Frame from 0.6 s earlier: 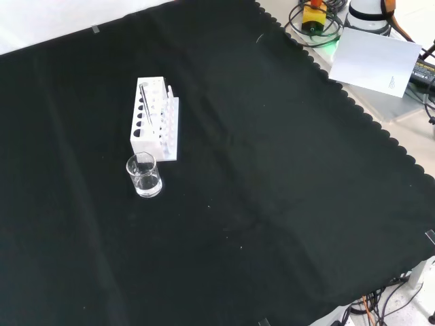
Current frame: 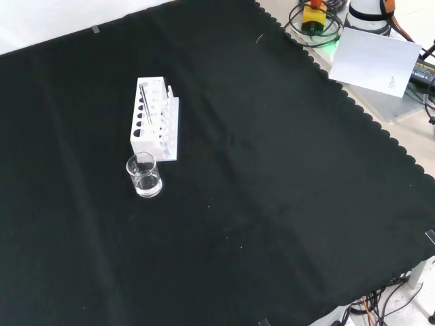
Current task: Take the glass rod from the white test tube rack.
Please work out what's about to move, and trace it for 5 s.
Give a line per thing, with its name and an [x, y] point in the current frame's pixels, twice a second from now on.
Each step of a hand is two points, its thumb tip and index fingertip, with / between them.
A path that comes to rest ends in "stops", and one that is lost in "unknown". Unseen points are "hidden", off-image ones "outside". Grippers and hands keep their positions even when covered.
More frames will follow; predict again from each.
white robot hand: outside outside outside outside outside [169, 32]/[135, 24] [159, 58]/[127, 54] [157, 75]/[127, 73] [154, 87]/[125, 86] [154, 94]/[125, 94] [154, 99]/[127, 100]

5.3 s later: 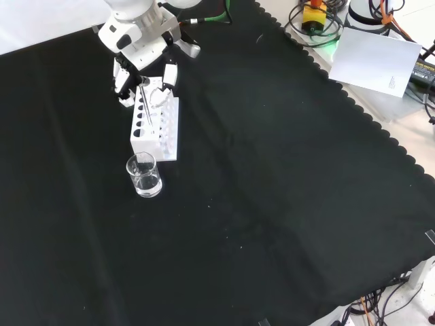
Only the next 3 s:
thin glass rod: [148, 109] [148, 109] [148, 109] [148, 107] [148, 105] [150, 97] [153, 87]
white robot hand: [155, 102]/[128, 103] [155, 97]/[130, 98] [154, 91]/[131, 93] [154, 87]/[136, 88] [153, 82]/[140, 83] [156, 71]/[144, 71] [159, 58]/[148, 58]

